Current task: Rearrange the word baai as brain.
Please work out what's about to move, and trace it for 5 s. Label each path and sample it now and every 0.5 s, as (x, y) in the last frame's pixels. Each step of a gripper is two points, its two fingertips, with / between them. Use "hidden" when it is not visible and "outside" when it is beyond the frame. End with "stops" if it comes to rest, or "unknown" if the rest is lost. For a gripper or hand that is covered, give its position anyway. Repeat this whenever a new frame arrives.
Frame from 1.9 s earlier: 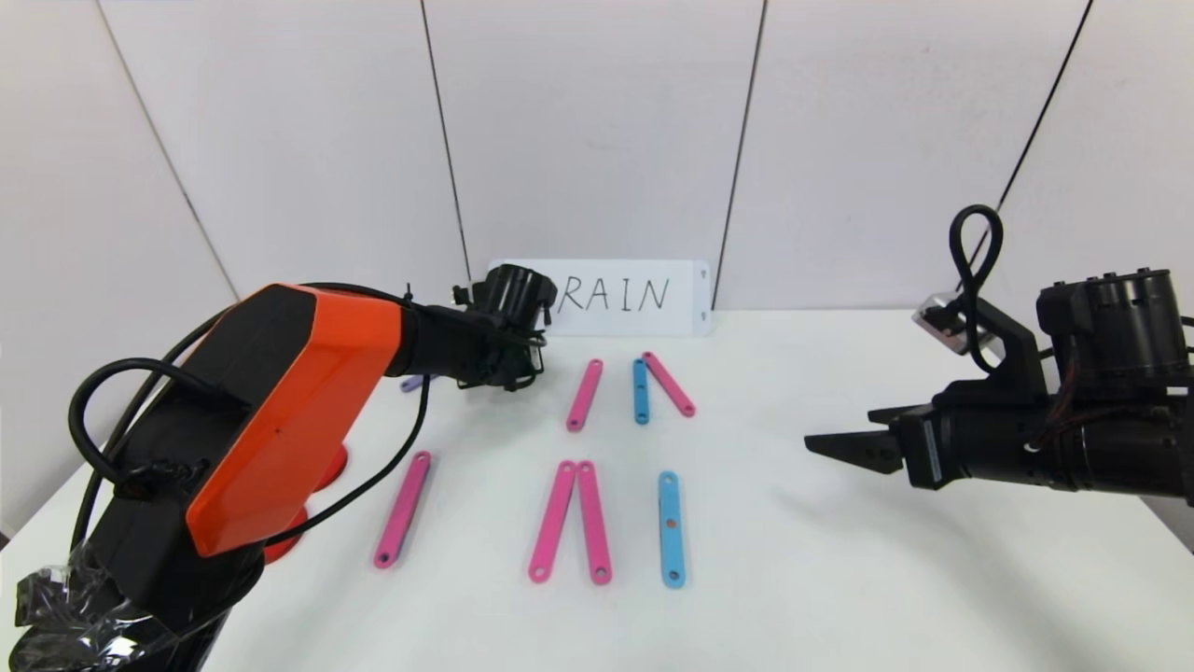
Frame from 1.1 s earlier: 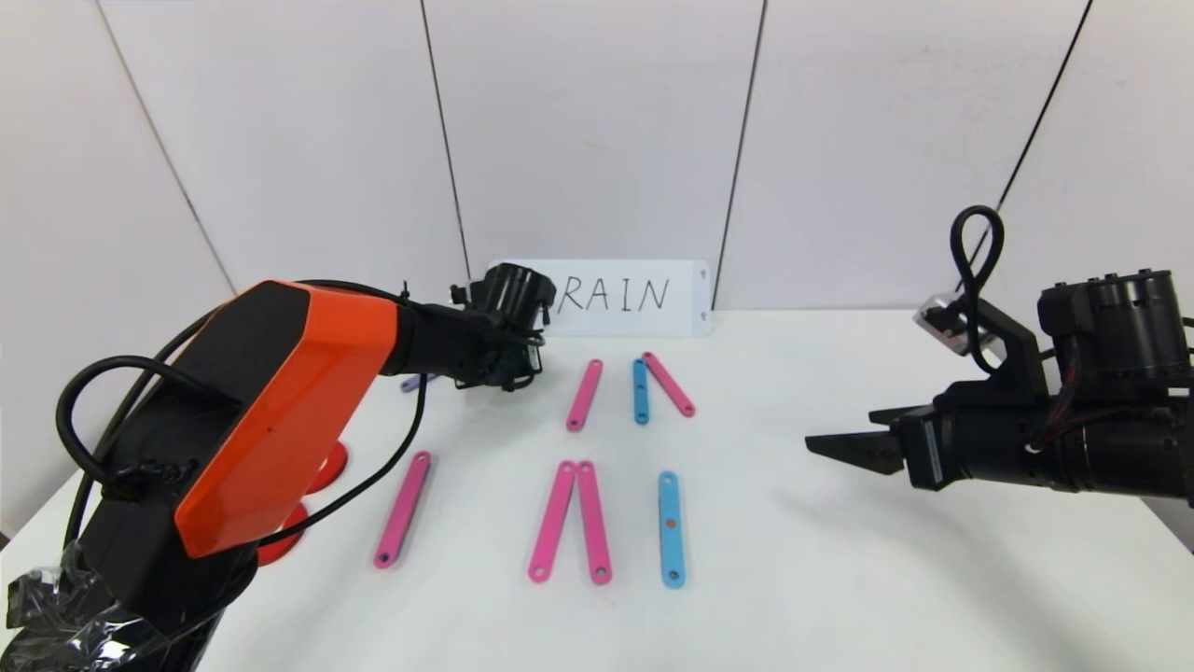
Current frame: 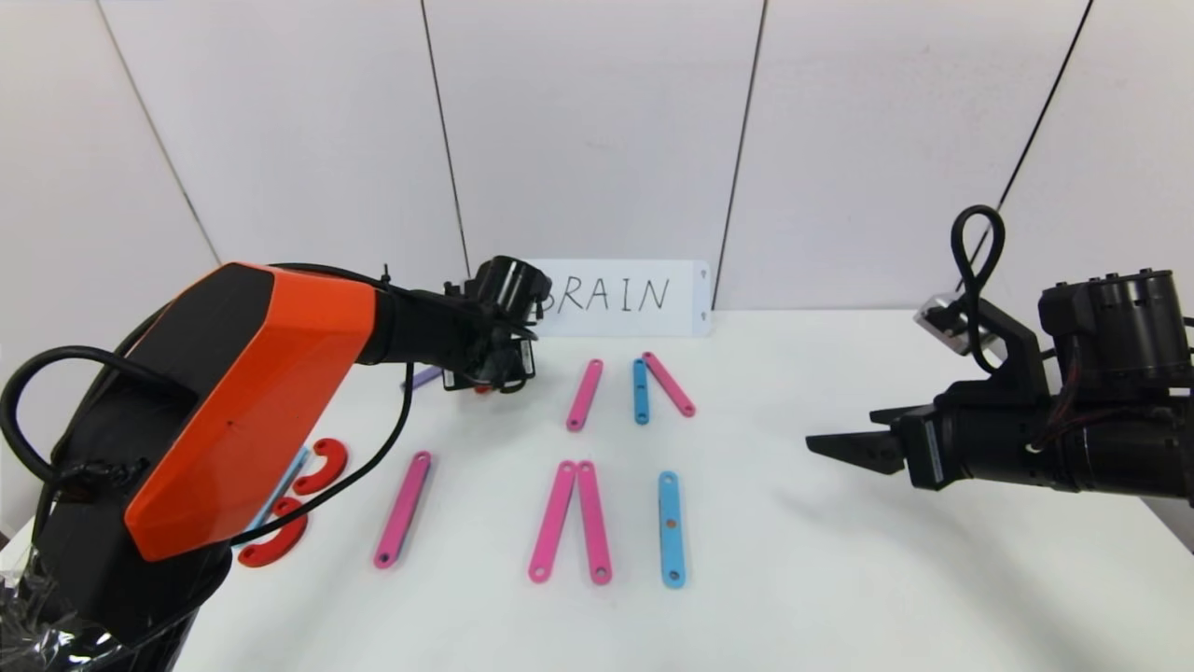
red curved piece: (489, 377) (480, 409) (471, 442) (462, 467) (451, 476) stops
robot's left gripper: (486, 370)/(496, 369) (488, 411)/(498, 412) (470, 435)/(481, 437) (470, 459)/(480, 463) (459, 465)/(469, 470) (457, 467)/(467, 472) (449, 459)/(481, 475) (435, 440)/(505, 473) (415, 386)/(484, 410) (401, 358)/(465, 372) (398, 360)/(460, 371)

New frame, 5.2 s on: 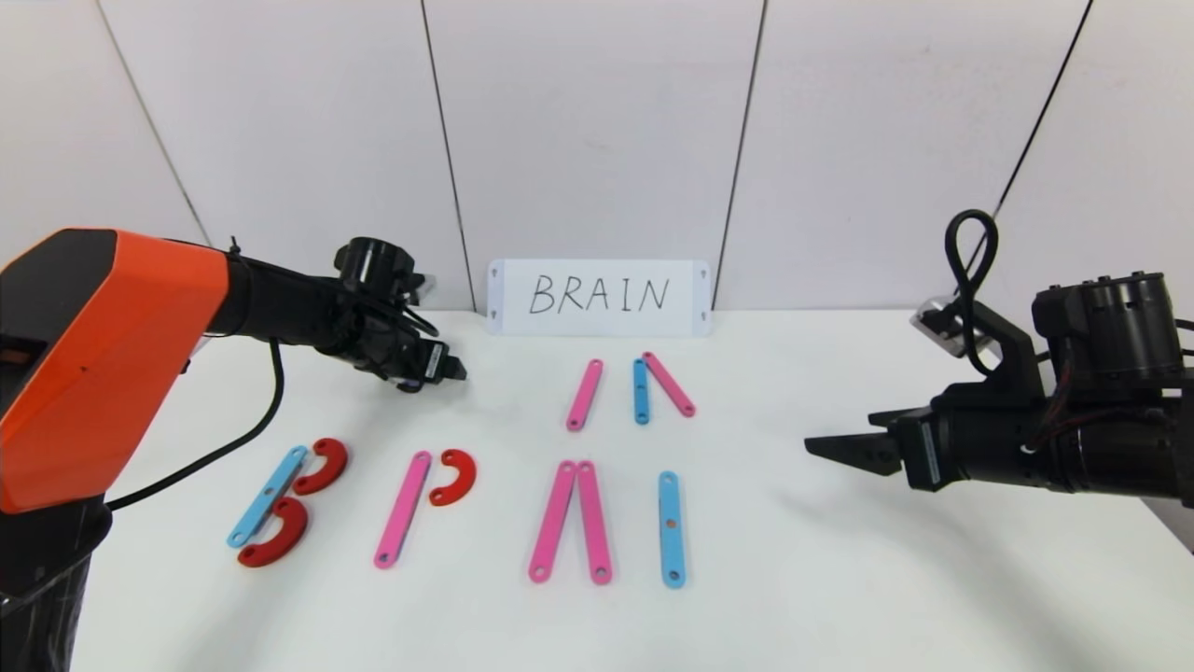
short purple stick: (422, 377) (423, 377) (424, 377) (424, 377) (422, 381) (423, 393) (429, 437) (440, 476) (440, 505) (440, 529) (438, 537)
robot's left gripper: (401, 364)/(459, 374) (421, 371)/(439, 374) (426, 373)/(434, 374) (424, 371)/(432, 372) (418, 360)/(426, 361) (419, 388)/(430, 388) (423, 430)/(435, 427) (430, 470)/(443, 466) (427, 504)/(441, 499) (428, 522)/(441, 517) (427, 531)/(440, 526)

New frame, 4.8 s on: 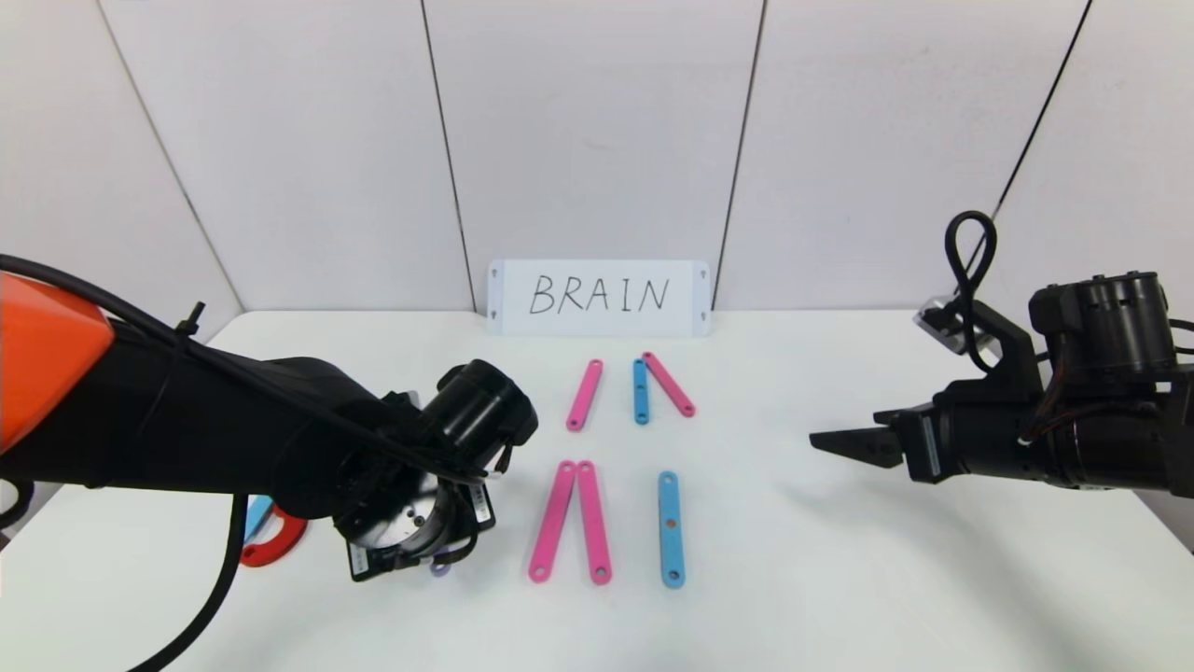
robot's left gripper: (427, 528)/(440, 523) (425, 532)/(438, 527) (426, 535)/(439, 530) (427, 534)/(440, 529) (430, 532)/(443, 527) (430, 532)/(443, 527) (407, 541)/(465, 519) (390, 547)/(487, 511) (388, 541)/(486, 504) (382, 521)/(488, 495) (350, 463)/(432, 460)

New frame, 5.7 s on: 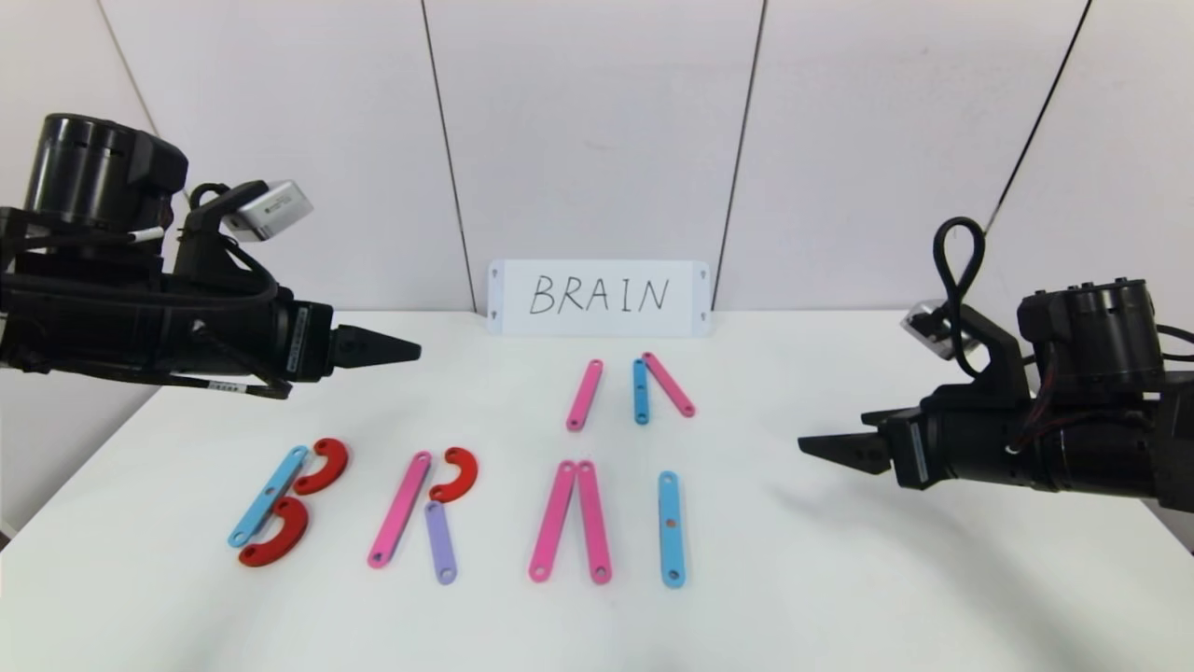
long pink stick: (584, 396) (584, 396) (584, 396) (584, 396) (584, 396) (584, 396) (584, 396) (584, 395) (588, 392) (606, 375) (630, 364)
robot's left gripper: (339, 338)/(408, 347) (335, 329)/(403, 333) (316, 313)/(385, 316) (317, 315)/(386, 318) (320, 318)/(389, 321) (325, 321)/(393, 324) stops
robot's right gripper: (812, 439)/(873, 419) (787, 407)/(856, 384) (715, 365)/(789, 347) (630, 343)/(703, 330) (587, 359)/(656, 345) (564, 378)/(630, 362) (558, 391)/(622, 375) (576, 391)/(604, 383) (585, 389)/(595, 386) (590, 374)/(600, 371) (632, 359)/(643, 358)

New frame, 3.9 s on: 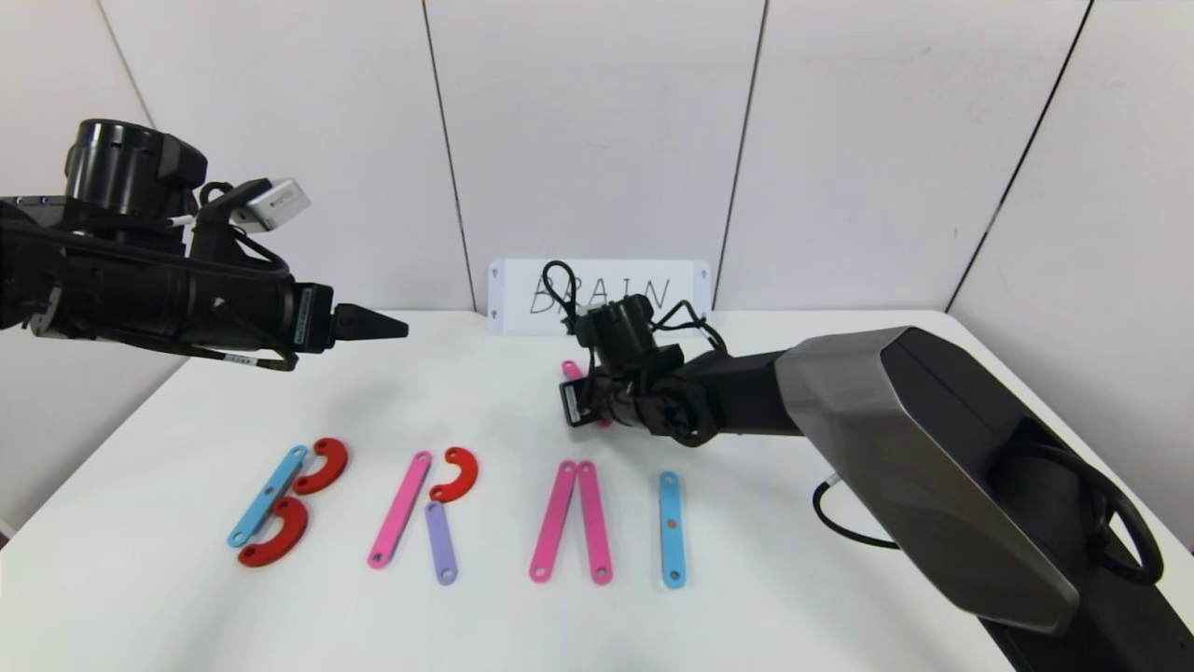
long pink stick: (586, 394) (604, 377) (621, 360) (683, 396) (712, 455) (736, 500) (744, 510) stops
robot's right gripper: (585, 389)/(595, 386) (588, 379)/(598, 377) (624, 358)/(634, 356) (684, 391)/(696, 390) (714, 452)/(727, 453) (732, 491)/(745, 491) (741, 496)/(755, 497) (741, 497)/(754, 498) (728, 496)/(775, 498) (709, 491)/(798, 495) (692, 449)/(779, 449)

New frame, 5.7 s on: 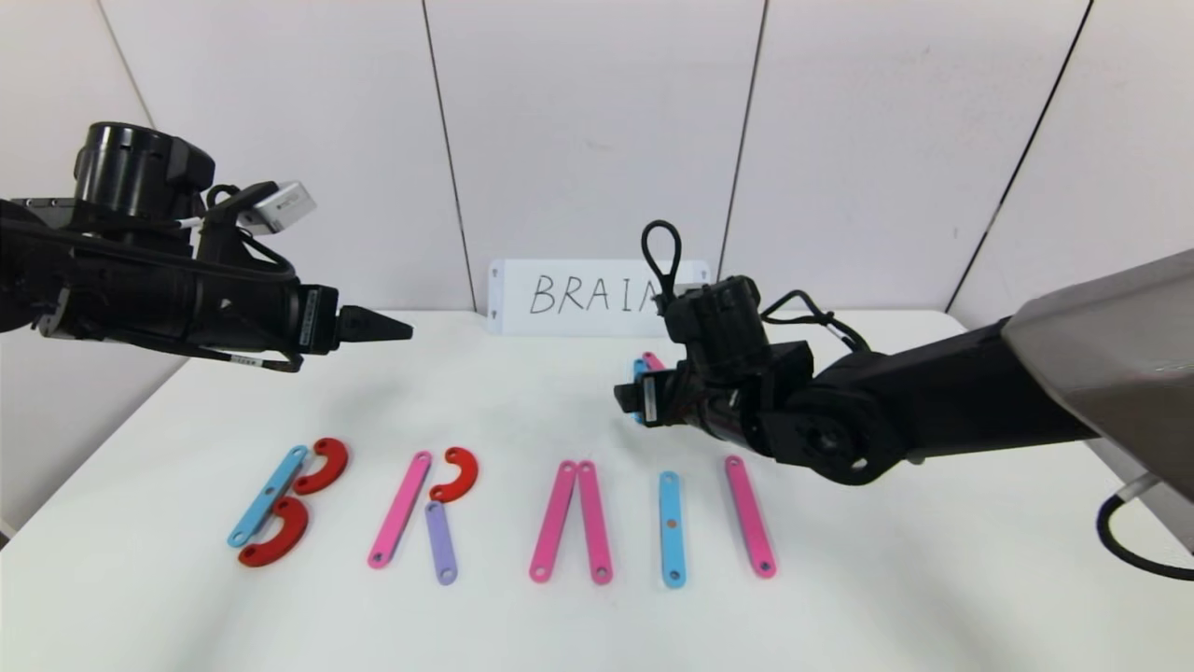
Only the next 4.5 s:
short blue stick: (640, 390) (640, 390) (640, 390) (640, 390) (640, 390) (639, 391) (636, 392) (642, 387) (661, 372) (717, 400)
robot's right gripper: (627, 387)/(705, 379) (605, 390)/(677, 381) (596, 396)/(665, 386) (603, 390)/(670, 383) (608, 390)/(674, 382) (625, 390)/(658, 386) (637, 389)/(646, 388) (639, 385)/(648, 384) (654, 363)/(664, 362) (717, 390)/(728, 389)

